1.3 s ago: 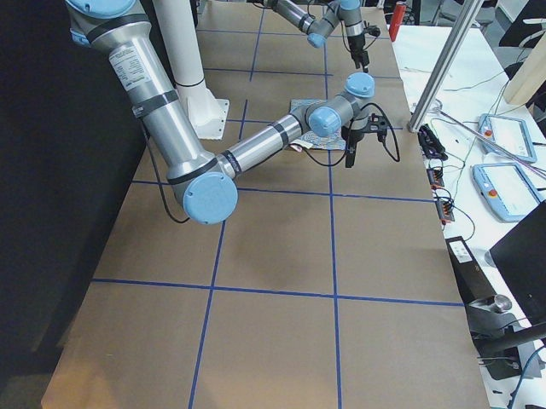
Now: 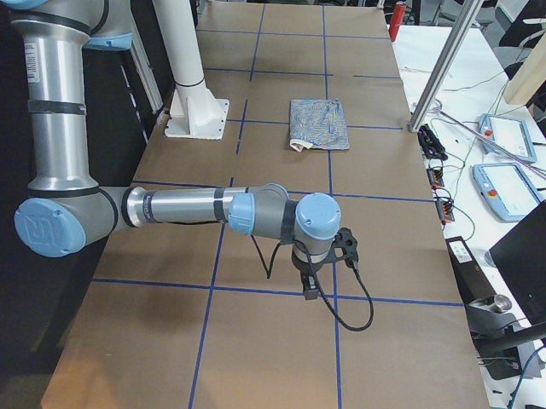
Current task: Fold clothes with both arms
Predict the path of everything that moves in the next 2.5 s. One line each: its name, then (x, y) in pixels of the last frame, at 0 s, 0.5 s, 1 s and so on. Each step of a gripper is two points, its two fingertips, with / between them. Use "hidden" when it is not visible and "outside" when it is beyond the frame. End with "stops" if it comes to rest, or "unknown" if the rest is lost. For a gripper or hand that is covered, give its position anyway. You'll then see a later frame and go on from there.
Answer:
robot's right gripper: (300, 260)/(307, 292) (290, 265)/(294, 298) (286, 271)/(288, 304) (297, 267)/(296, 300) (301, 264)/(302, 296) (301, 262)/(302, 293)

